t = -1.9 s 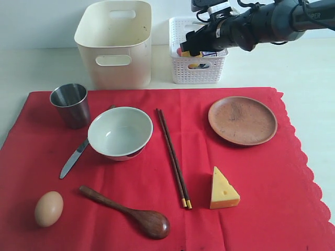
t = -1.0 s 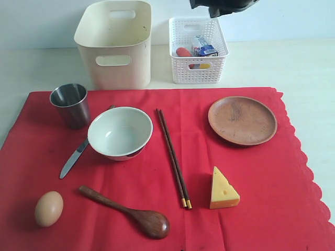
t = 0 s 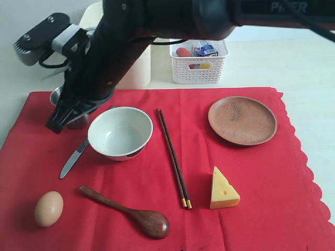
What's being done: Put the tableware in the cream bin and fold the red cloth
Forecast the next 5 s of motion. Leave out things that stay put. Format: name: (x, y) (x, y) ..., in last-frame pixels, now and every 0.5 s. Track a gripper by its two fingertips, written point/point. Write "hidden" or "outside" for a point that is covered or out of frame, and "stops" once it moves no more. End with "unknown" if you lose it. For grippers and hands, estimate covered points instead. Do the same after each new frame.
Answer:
black robot gripper: (71, 121)/(55, 125) (53, 173)/(26, 159) (42, 200)/(11, 186) (45, 223)/(14, 210) (52, 236)/(23, 224) (55, 233)/(28, 222) (59, 210)/(31, 200) (80, 131)/(54, 118) (154, 68)/(139, 63) (183, 47)/(172, 43) (183, 53)/(171, 46)

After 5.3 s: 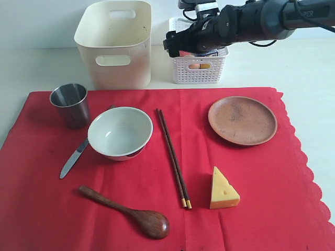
yellow cheese wedge: (224, 191) (224, 191) (224, 191) (224, 191) (224, 191) (224, 191) (221, 189) (214, 181) (213, 176) (211, 168) (209, 121)
black robot gripper: (183, 56)/(170, 48) (185, 45)/(174, 32) (199, 35)/(183, 17) (211, 97)/(194, 79) (222, 159)/(205, 141) (230, 195)/(208, 174) (223, 205)/(205, 184) (230, 205)/(216, 183) (229, 197)/(213, 177) (228, 189)/(211, 170) (223, 142)/(208, 125)

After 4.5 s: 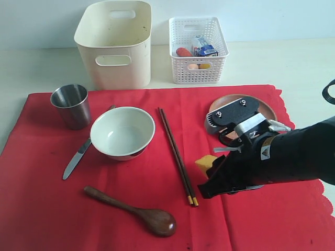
yellow cheese wedge: (211, 168) (209, 121) (207, 73) (201, 31) hidden hidden (185, 51) (185, 51) (185, 51) hidden hidden
black robot gripper: (228, 189)/(211, 170) (223, 142)/(208, 125) (217, 95)/(205, 79) (202, 50)/(196, 35) (189, 52)/(183, 40) (188, 44)/(179, 34) (192, 28)/(177, 22) (195, 27)/(177, 23) (202, 35)/(179, 30) (191, 62)/(167, 57) (166, 93)/(143, 84)

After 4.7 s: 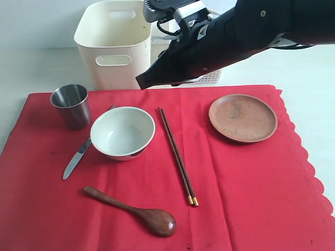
white bowl: (122, 133) (122, 133) (122, 133) (122, 133) (122, 133) (123, 133) (124, 129) (126, 125) (116, 95) (99, 47) (89, 8)
black robot gripper: (173, 84)/(149, 79) (161, 99)/(139, 88) (150, 115)/(128, 96) (141, 129)/(119, 104) (151, 136)/(133, 116) (187, 135)/(168, 119) (173, 128)/(158, 116) (159, 121)/(149, 113) (143, 91)/(135, 85) (126, 46)/(117, 41) (115, 10)/(106, 5)

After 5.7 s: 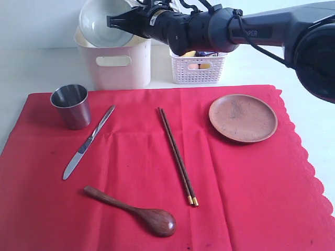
white bowl: (107, 22) (112, 31) (117, 43) (119, 51) (119, 56) hidden hidden hidden hidden (119, 56) (119, 56)
steel cup: (71, 107) (71, 107) (71, 107) (71, 107) (71, 107) (71, 107) (71, 108) (70, 106) (66, 69) (70, 20) (104, 15)
black robot gripper: (129, 29)/(121, 23) (133, 32)/(122, 21) (132, 34)/(117, 19) (124, 36)/(106, 20) (111, 50)/(92, 38) (92, 85)/(74, 79) (84, 105)/(70, 102) (81, 103)/(71, 102) (76, 66)/(66, 65) (79, 19)/(69, 17) (111, 14)/(102, 12)

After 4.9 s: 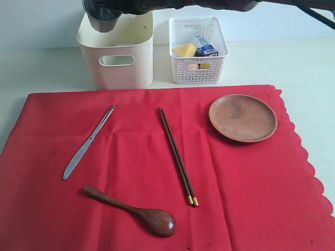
steel cup: (102, 11) (114, 28) (118, 43) (120, 50) (118, 48) (116, 51) stops
black robot gripper: (109, 9)/(100, 7) (118, 33)/(110, 29) (121, 41)/(111, 35) (124, 32)/(109, 25) (126, 12)/(106, 5) outside (173, 39)/(158, 27) (176, 43)/(161, 32) (179, 48)/(163, 34) (180, 52)/(165, 33) (182, 56)/(167, 32)

